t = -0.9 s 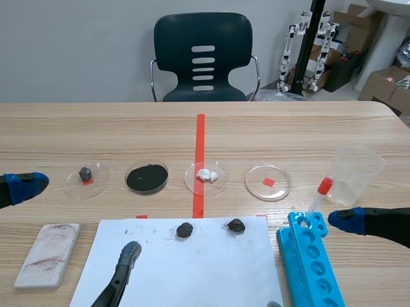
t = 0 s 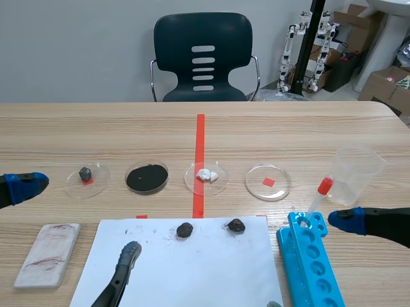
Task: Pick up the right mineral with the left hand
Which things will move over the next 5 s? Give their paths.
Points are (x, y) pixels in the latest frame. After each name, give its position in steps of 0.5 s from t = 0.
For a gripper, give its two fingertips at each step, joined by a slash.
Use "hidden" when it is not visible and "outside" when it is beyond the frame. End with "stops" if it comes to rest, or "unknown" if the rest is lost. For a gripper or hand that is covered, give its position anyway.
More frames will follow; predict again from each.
robot's left gripper: (43, 185)/(126, 241) (57, 184)/(132, 235) (125, 178)/(188, 215) (176, 186)/(229, 220) (190, 191)/(242, 217) (206, 199)/(253, 223) (206, 202)/(251, 225) (208, 206)/(253, 230) (208, 208)/(252, 232) (208, 210)/(253, 234) (211, 206)/(256, 229)

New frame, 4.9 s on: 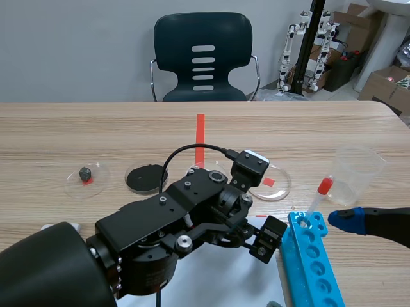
dark brown mineral: hidden hidden hidden hidden hidden (119, 152) (100, 178) (86, 222) (87, 238) stops
robot's left gripper: (211, 206)/(256, 229) (220, 214)/(243, 226) (225, 219)/(237, 225) (224, 214)/(235, 220) (188, 167)/(200, 171) (121, 144)/(135, 148) (80, 167)/(96, 174) (77, 230)/(94, 246) stops

